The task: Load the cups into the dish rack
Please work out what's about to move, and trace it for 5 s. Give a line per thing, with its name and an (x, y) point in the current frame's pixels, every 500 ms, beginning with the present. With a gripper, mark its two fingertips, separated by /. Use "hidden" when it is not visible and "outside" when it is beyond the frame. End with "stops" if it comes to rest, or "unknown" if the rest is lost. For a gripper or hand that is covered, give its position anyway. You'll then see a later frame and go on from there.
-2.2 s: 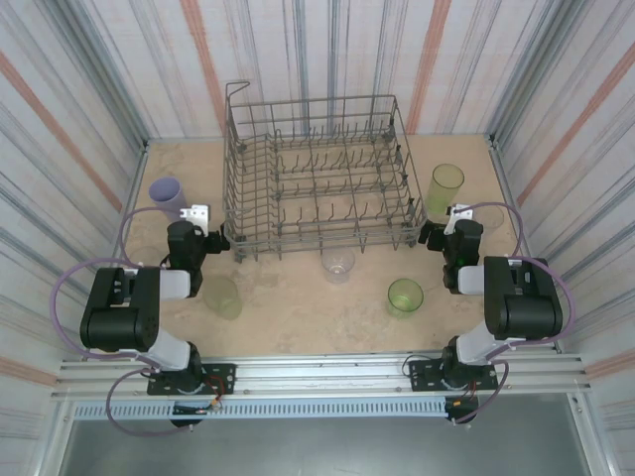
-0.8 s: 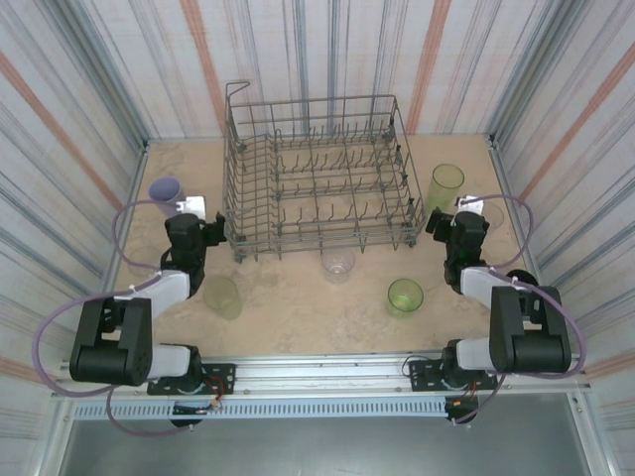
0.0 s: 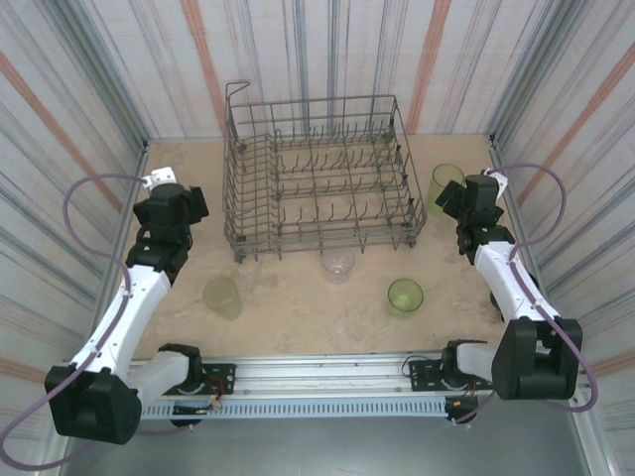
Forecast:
frosted pale green cup: (222, 297) (222, 297) (222, 297) (222, 297) (222, 297) (223, 296) (228, 288) (231, 275) (236, 258) (248, 222) (259, 187)
robot's left gripper: (151, 202)/(190, 190) (153, 239)/(192, 223) (181, 279)/(215, 261) (192, 297)/(214, 285) (196, 298)/(209, 290) (206, 297)/(209, 296) (211, 292)/(212, 292) (215, 285)/(215, 284) (210, 262)/(211, 262) (210, 221)/(211, 221) (226, 186)/(226, 186)
robot's right gripper: (450, 188)/(482, 206) (436, 185)/(468, 202) (427, 192)/(458, 208) (426, 193)/(458, 208) (425, 193)/(456, 208) (424, 184)/(455, 199) (421, 185)/(451, 199) (414, 189)/(443, 203) (404, 190)/(433, 204) (398, 187)/(427, 201) (388, 177)/(417, 189)

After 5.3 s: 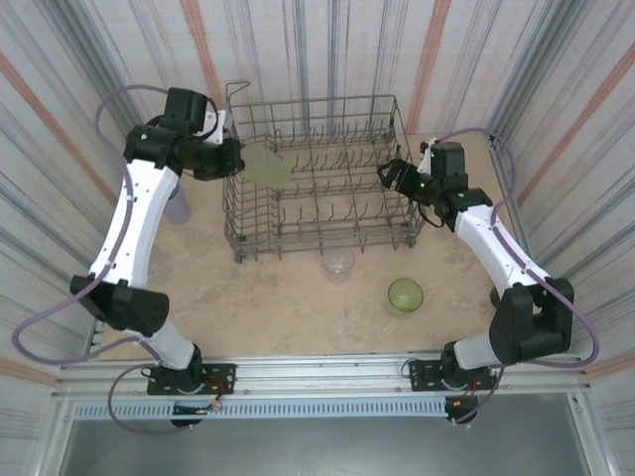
frosted pale green cup: (266, 166) (278, 151) (287, 140) (285, 138) (283, 137) (285, 138) (287, 139) (287, 139) (295, 143) (301, 146) (305, 146)
robot's left gripper: (242, 167)/(242, 167) (257, 152)/(258, 152) (267, 144)/(268, 144) (265, 148)/(265, 148) (262, 145)/(263, 145) (265, 146)/(265, 145) (267, 148)/(267, 147) (264, 153)/(268, 141) (247, 139)/(253, 125) (198, 143)/(220, 127) (172, 155)/(202, 141)
robot's right gripper: (379, 170)/(406, 183) (362, 155)/(384, 170) (335, 146)/(349, 162) (319, 140)/(326, 158) (304, 132)/(308, 151) (298, 130)/(299, 148) (296, 127)/(296, 140) (298, 125)/(296, 138) (312, 126)/(314, 140) (313, 131)/(323, 143) (311, 118)/(329, 125)

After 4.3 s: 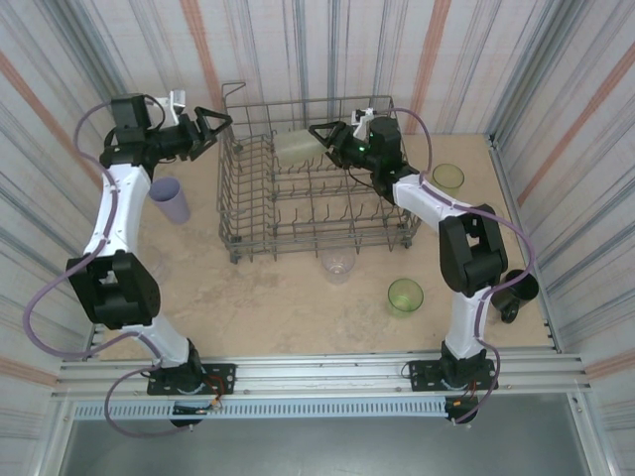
frosted pale green cup: (300, 146) (304, 146) (308, 146) (309, 148) (309, 150) (307, 154) (303, 157) stops
robot's left gripper: (217, 138)/(231, 121) (180, 152)/(208, 137) (177, 160)/(205, 144) (181, 161)/(208, 144) (182, 159)/(207, 141) (183, 159)/(208, 141) (185, 158)/(209, 140) (187, 159)/(210, 139) (186, 159)/(208, 139) (182, 159)/(204, 138) (177, 158)/(199, 137)
robot's right gripper: (311, 129)/(318, 142) (313, 123)/(329, 133) (308, 122)/(329, 127) (308, 130)/(330, 132) (305, 132)/(327, 132) (302, 134)/(324, 134) (296, 140)/(317, 140) (291, 145)/(311, 143) (283, 148)/(312, 143) (280, 140)/(313, 135) (289, 128)/(324, 126)

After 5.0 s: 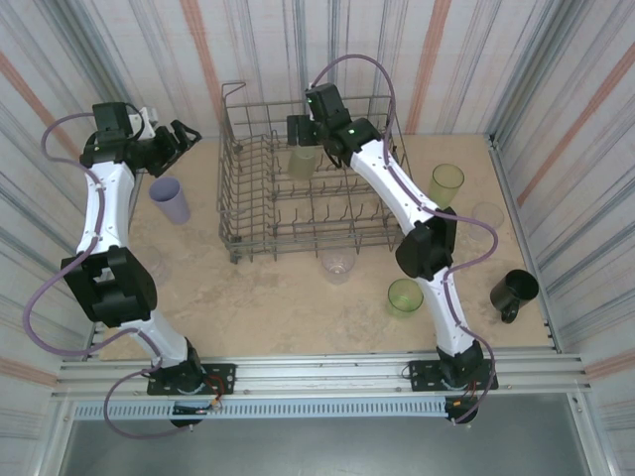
purple cup: (170, 199) (170, 199) (170, 199) (170, 199) (170, 199) (170, 199) (170, 199) (172, 198) (176, 189) (179, 177) (183, 166)
robot's left gripper: (177, 158)/(199, 137) (171, 159)/(195, 139) (166, 164)/(195, 148) (173, 180)/(202, 169) (175, 189)/(196, 183) (176, 190)/(188, 186) (183, 190)/(184, 190) (184, 188)/(185, 188) (178, 176)/(179, 176) (170, 167)/(171, 166) (170, 156)/(171, 155)
robot's right gripper: (290, 128)/(324, 126) (308, 151)/(344, 148) (334, 160)/(369, 160) (351, 164)/(385, 167) (349, 163)/(382, 166) (348, 163)/(381, 166) (347, 163)/(380, 167) (347, 163)/(379, 167) (346, 164)/(378, 168) (340, 169)/(372, 173) (336, 165)/(366, 171)

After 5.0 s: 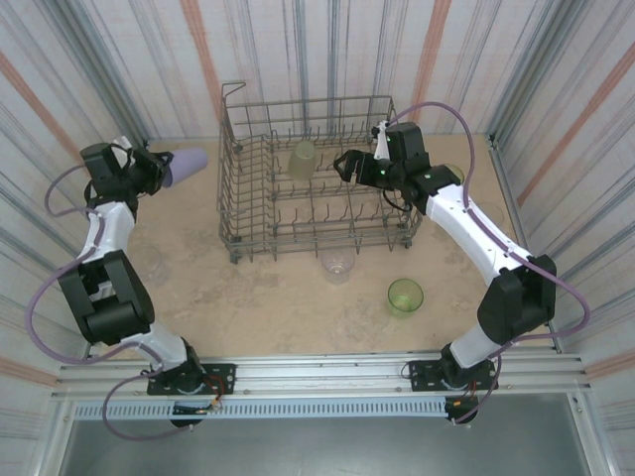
purple cup: (183, 166) (188, 146) (209, 134) (250, 135) (278, 140) (291, 142) (304, 144) (313, 148) stops
robot's left gripper: (171, 156)/(171, 155) (172, 137)/(172, 136) (191, 129)/(191, 128) (237, 127)/(237, 127) (272, 133)/(272, 132) (289, 135)/(289, 134) (295, 135)/(295, 135) (297, 141)/(298, 141) stops
robot's right gripper: (336, 165)/(366, 171) (349, 165)/(375, 178) (357, 166)/(377, 183) (356, 165)/(372, 182) (352, 155)/(364, 173) (345, 151)/(353, 170) (333, 147)/(337, 169) (331, 135)/(333, 160) (324, 141)/(325, 163) (326, 136)/(324, 156) (327, 133)/(324, 154)

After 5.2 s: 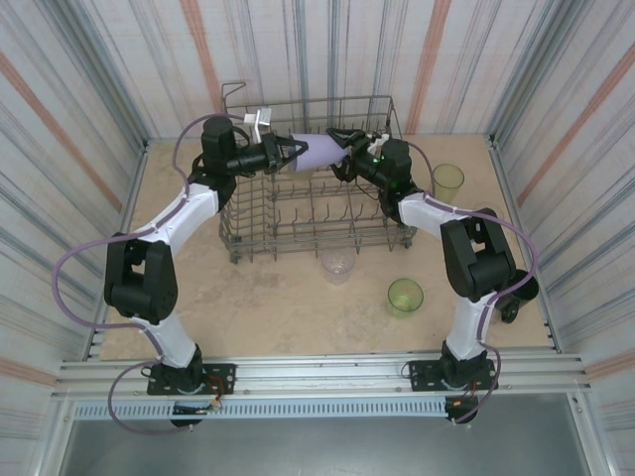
purple cup: (319, 151) (322, 149) (332, 144) (343, 141) (342, 140) (339, 140) (335, 144) (339, 143) (337, 151) (336, 156) (336, 163)
robot's left gripper: (306, 147)/(306, 147) (299, 154)/(307, 143) (249, 134)/(262, 123) (194, 166)/(213, 147) (180, 194)/(208, 180) (174, 197)/(206, 187) stops
robot's right gripper: (328, 131)/(325, 152) (333, 129)/(330, 149) (344, 128)/(346, 147) (353, 117)/(367, 131) (336, 107)/(360, 110) (328, 116)/(353, 113) (325, 120)/(348, 116) (331, 117)/(354, 114) (327, 127)/(349, 124) (326, 135)/(347, 132) (321, 141)/(351, 137)

